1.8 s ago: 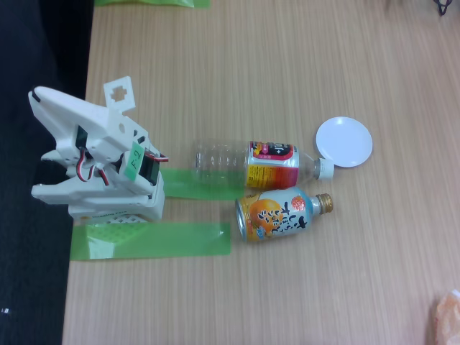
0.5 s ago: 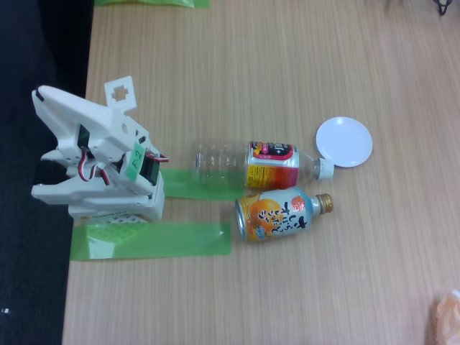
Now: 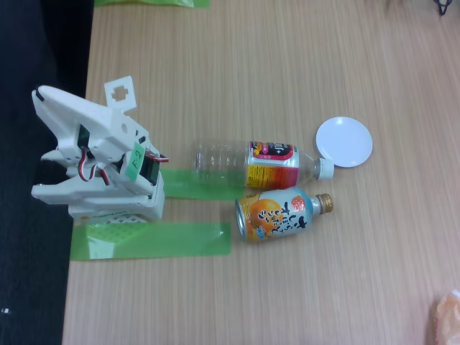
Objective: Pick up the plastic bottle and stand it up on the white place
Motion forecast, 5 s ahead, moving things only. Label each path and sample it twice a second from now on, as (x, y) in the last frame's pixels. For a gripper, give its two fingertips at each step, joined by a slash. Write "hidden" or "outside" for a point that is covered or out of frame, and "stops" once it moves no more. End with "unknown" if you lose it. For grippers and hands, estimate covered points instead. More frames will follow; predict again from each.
gripper: (38, 89)/(37, 89) (38, 89)/(38, 89) (70, 79)/(70, 79) (31, 18)/(31, 17) outside outside (390, 33)/outside (345, 76)/(347, 50) (317, 143)/(320, 122) (311, 157)/(313, 131) (318, 166)/(320, 137)

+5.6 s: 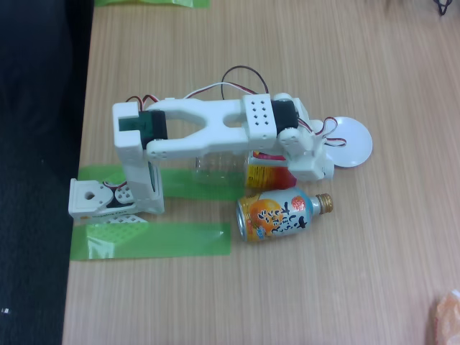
clear plastic bottle with red and yellow label: (260, 165) (260, 163) (260, 161) (260, 157) (260, 153) (259, 152) (259, 157) (259, 157) (259, 155) stops
gripper: (324, 174)/(326, 147) (318, 178)/(320, 152) (325, 170)/(326, 145) (322, 176)/(323, 151) (328, 174)/(329, 149) (325, 176)/(326, 151) (325, 177)/(326, 161) (325, 177)/(326, 162) (339, 162)/(339, 147) (352, 150)/(352, 130) (331, 181)/(333, 154)

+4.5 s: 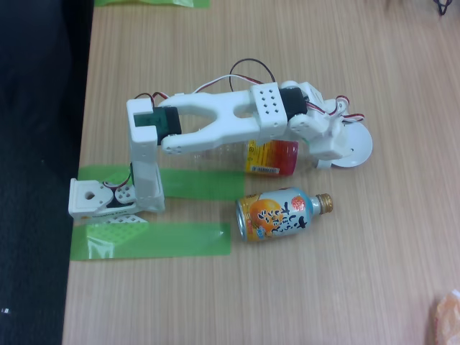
clear plastic bottle with red and yellow label: (260, 152) (258, 154) (258, 155) (258, 156) (258, 156) (258, 156) (258, 157) (258, 157) (259, 153) (259, 144) (261, 129)
gripper: (352, 150)/(352, 130) (331, 181)/(333, 154) (327, 186)/(330, 160) (325, 177)/(326, 150) (326, 178)/(327, 152) (325, 180)/(327, 154) (329, 177)/(330, 151) (329, 177)/(330, 164) (334, 172)/(334, 159) (337, 156)/(337, 142) (334, 127)/(333, 111)

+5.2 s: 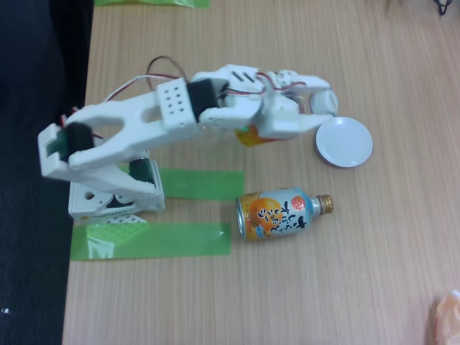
clear plastic bottle with red and yellow label: (265, 121) (297, 104) (333, 89) (349, 93) (363, 97) (367, 105) (366, 107) (364, 107) (364, 107) (363, 110) (364, 112)
gripper: (335, 109)/(333, 92) (348, 81)/(343, 64) (379, 65)/(372, 48) (386, 62)/(378, 45) (398, 60)/(390, 44) (400, 66)/(393, 51) (400, 69)/(392, 55) (397, 67)/(389, 53) (397, 68)/(389, 54) (397, 71)/(389, 57) (398, 74)/(391, 60)

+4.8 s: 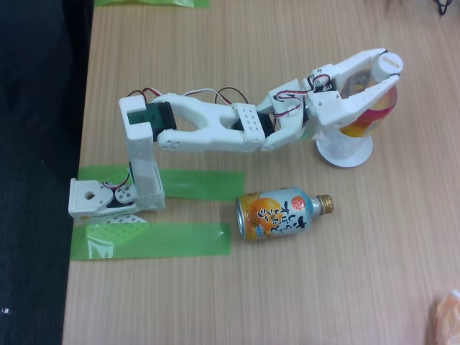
gripper: (398, 73)/(390, 59) (397, 74)/(390, 60) (397, 74)/(390, 60) (394, 67)/(386, 53) (392, 65)/(385, 51) (393, 70)/(385, 56) (398, 80)/(390, 66) (398, 81)/(391, 66) (398, 81)/(386, 56) (398, 81)/(385, 55) (398, 65)/(384, 39)

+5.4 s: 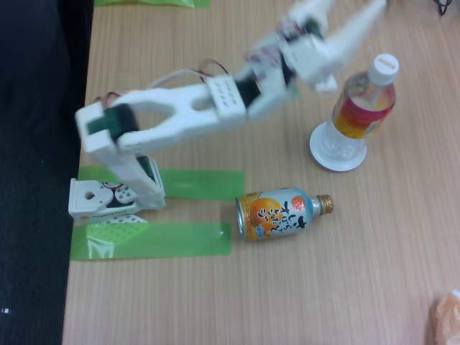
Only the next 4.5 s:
gripper: outside outside (261, 31)/outside (208, 61)/(169, 40) (179, 69)/(139, 50) (121, 85)/(92, 68) (58, 82)/(50, 82) (32, 90)/(32, 90) stops

